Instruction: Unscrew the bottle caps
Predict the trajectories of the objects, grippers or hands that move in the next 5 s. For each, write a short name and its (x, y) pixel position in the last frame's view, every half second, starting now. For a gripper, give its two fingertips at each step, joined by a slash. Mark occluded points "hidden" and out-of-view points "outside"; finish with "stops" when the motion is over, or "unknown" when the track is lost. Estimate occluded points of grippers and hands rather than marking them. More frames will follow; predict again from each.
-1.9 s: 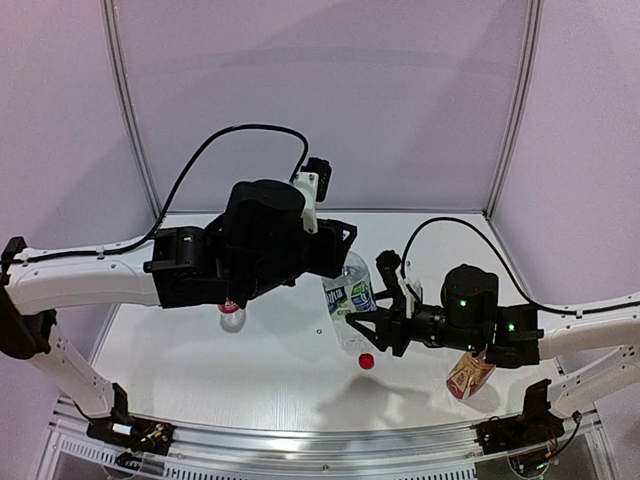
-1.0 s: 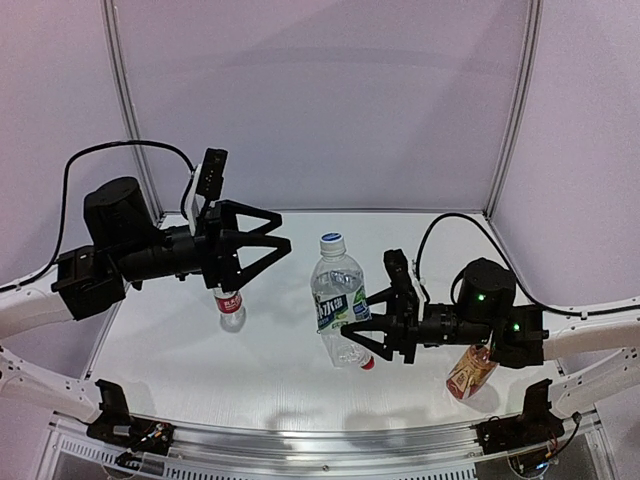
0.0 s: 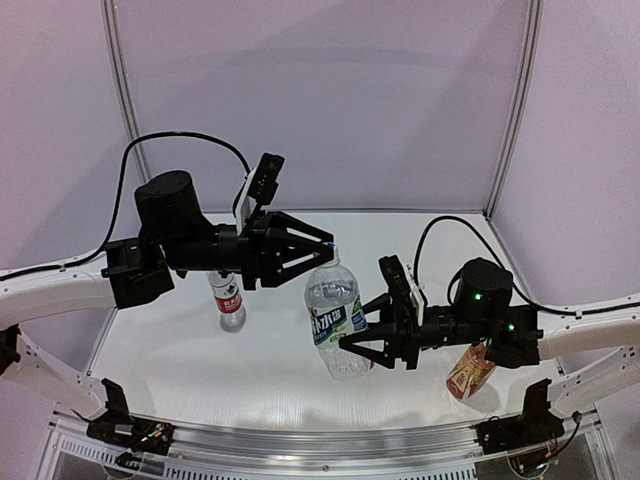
clear water bottle with blue-green label: (337, 313) (340, 307) (349, 300) (349, 298) (339, 312) (334, 322) (336, 315) (344, 302) (349, 294) (342, 300) (335, 308)
white bottle cap with blue top: (326, 251) (327, 247) (335, 242) (337, 241) (323, 251) (315, 259) (319, 253) (330, 244) (338, 237) (329, 241) (319, 247)
left gripper: (333, 253)/(333, 237) (338, 245)/(331, 235) (349, 235)/(332, 228) (300, 215)/(278, 203) (293, 236)/(283, 215) (331, 262)/(330, 243) (337, 252)/(332, 240) (347, 237)/(330, 229) (356, 240)/(313, 227) (338, 247)/(306, 229) (328, 255)/(312, 235)
right gripper: (339, 342)/(357, 311) (340, 333)/(359, 307) (348, 323)/(367, 301) (348, 322)/(368, 300) (341, 338)/(359, 310) (339, 349)/(355, 317) (340, 340)/(357, 312) (343, 325)/(363, 303) (346, 316)/(367, 297) (342, 326)/(361, 302) (338, 336)/(355, 308)

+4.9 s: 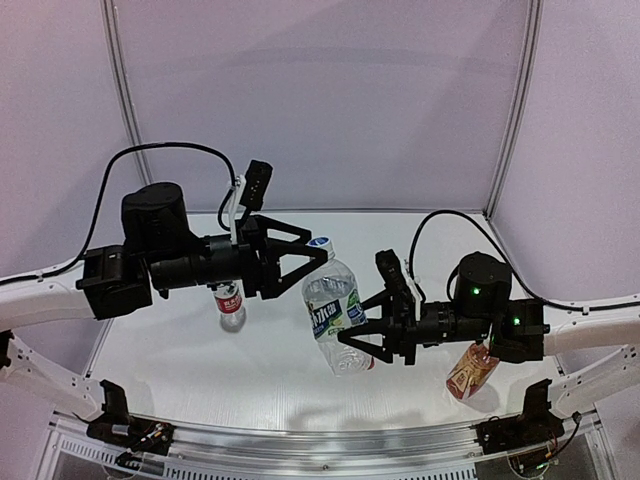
clear water bottle with blue-green label: (335, 308) (334, 310) (334, 309) (340, 299) (350, 286) (350, 287) (347, 288) (338, 299) (330, 309) (329, 310) (332, 305)
white bottle cap with blue top: (320, 246) (317, 249) (316, 248) (325, 239) (338, 229) hidden hidden (324, 240) (314, 247) stops
left gripper: (328, 255)/(311, 234) (330, 255)/(317, 237) (330, 251)/(320, 237) (335, 235)/(323, 227) (350, 220)/(331, 216) (342, 224)/(317, 218) (327, 229)/(295, 217) (324, 252)/(296, 229) (329, 258)/(311, 234) (333, 254)/(321, 236) (336, 246)/(325, 236)
right gripper: (338, 336)/(355, 308) (337, 338)/(354, 309) (336, 337)/(354, 309) (339, 323)/(359, 300) (345, 305)/(367, 289) (345, 306)/(367, 290) (344, 308)/(365, 291) (336, 323)/(356, 300) (331, 337)/(350, 308) (331, 338)/(349, 309) (333, 332)/(352, 306)

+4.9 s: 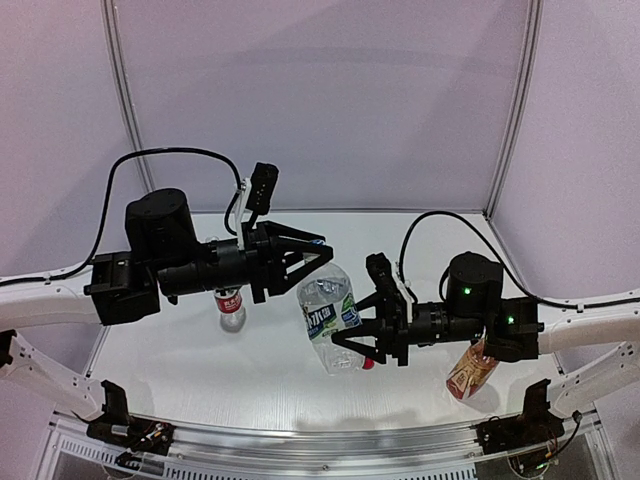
clear water bottle with blue-green label: (329, 309) (341, 294) (350, 285) (349, 289) (337, 299) (330, 304) (340, 292) (347, 291) (350, 291) (347, 289) (339, 294)
white bottle cap with blue top: (314, 247) hidden hidden (336, 232) (323, 239) (315, 242) (327, 229) (335, 232) (336, 232) (336, 229) (328, 232)
left gripper: (333, 251)/(325, 239) (343, 233)/(327, 227) (352, 224)/(318, 220) (351, 230)/(306, 224) (336, 237)/(313, 228) (328, 239)/(319, 230) (343, 223)/(326, 218) (350, 226)/(329, 221) (356, 236)/(309, 232) (309, 234)/(267, 229) (328, 242)/(302, 224)
right gripper: (331, 337)/(349, 309) (338, 317)/(359, 295) (345, 304)/(367, 287) (345, 309)/(366, 291) (337, 324)/(357, 300) (332, 332)/(351, 306) (337, 315)/(359, 295) (344, 312)/(365, 293) (346, 312)/(367, 294) (344, 310)/(366, 293) (338, 320)/(359, 298)

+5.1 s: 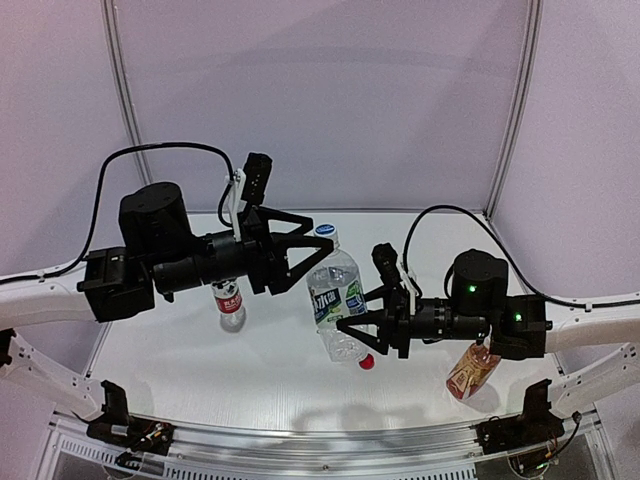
clear water bottle with blue-green label: (337, 296) (336, 299) (337, 295) (346, 290) (362, 276) (378, 267) (403, 258) (405, 257) (396, 261) (373, 276) (358, 290)
white bottle cap with blue top: (326, 233) (324, 235) (322, 231) (325, 231) (270, 193) hidden hidden hidden (342, 311) stops
left gripper: (333, 244)/(312, 222) (337, 238)/(325, 222) (336, 231)/(325, 220) (342, 226)/(323, 219) (289, 184)/(269, 179) (308, 240)/(295, 229) (335, 309)/(325, 303) (340, 320)/(330, 314) (347, 304)/(311, 291) (334, 285)/(294, 260) (343, 249)/(307, 229)
right gripper: (336, 323)/(357, 299) (336, 327)/(356, 301) (336, 322)/(357, 298) (345, 312)/(366, 292) (358, 295)/(380, 280) (371, 286)/(394, 274) (392, 276)/(418, 268) (394, 275)/(420, 267) (385, 281)/(411, 269) (366, 298)/(390, 282) (354, 313)/(376, 293)

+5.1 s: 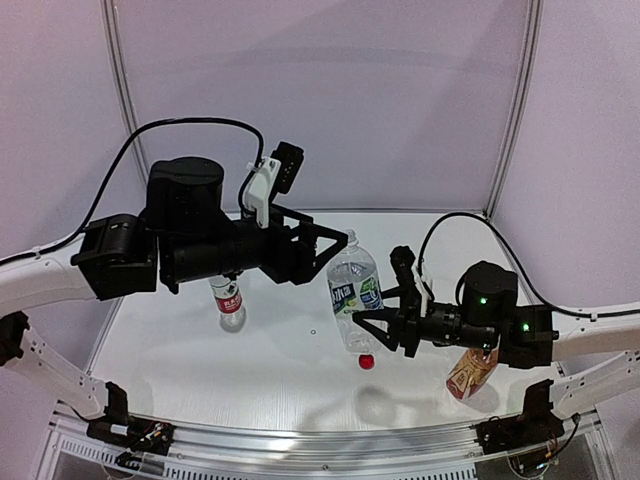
clear water bottle with blue-green label: (355, 293) (355, 293) (355, 293) (349, 290) (324, 275) (294, 257) (292, 258) (289, 267) (286, 272) stops
left gripper: (348, 237)/(313, 220) (365, 238)/(333, 223) (365, 239)/(340, 227) (356, 235)/(339, 227) (331, 224)/(314, 218) (306, 220)/(288, 217) (310, 233)/(290, 228) (310, 239)/(278, 234) (318, 245)/(269, 237) (308, 235)/(253, 229) (285, 257)/(234, 246)
right gripper: (352, 317)/(373, 296) (352, 317)/(373, 296) (352, 317)/(373, 296) (349, 320)/(371, 294) (346, 321)/(372, 287) (349, 311)/(378, 280) (352, 307)/(382, 277) (352, 307)/(382, 277) (352, 307)/(382, 277) (351, 305)/(383, 277) (392, 303)/(419, 282)

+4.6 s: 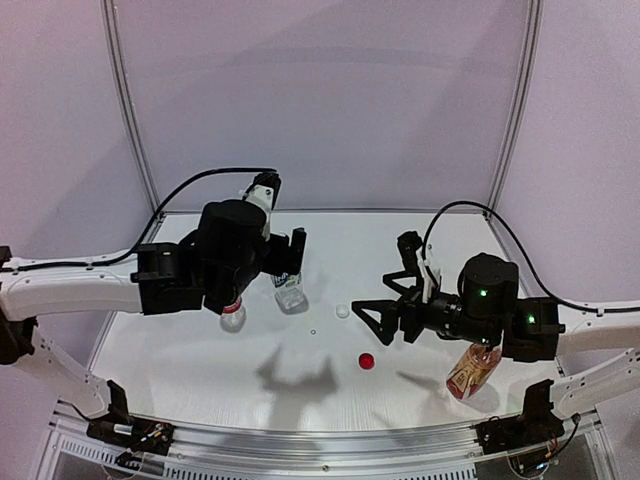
amber tea bottle with white cap: (474, 367) (474, 367) (474, 367) (474, 367) (460, 356) (419, 320) (374, 300) (358, 301) stops
left gripper: (303, 230)/(248, 226) (278, 267)/(229, 253) (269, 278)/(221, 260) (256, 274)/(210, 257) (244, 273)/(199, 258) (234, 274)/(190, 258) (221, 273)/(179, 258) (214, 272)/(173, 258) (216, 274)/(175, 260) (221, 280)/(182, 262) (220, 282)/(183, 262)
right gripper: (351, 304)/(383, 277) (407, 303)/(433, 284) (455, 320)/(476, 303) (475, 334)/(493, 318) (461, 325)/(478, 312) (412, 289)/(429, 282) (363, 266)/(381, 263) (346, 267)/(368, 263) (339, 264)/(367, 253) (357, 304)/(384, 283) (359, 324)/(380, 300)

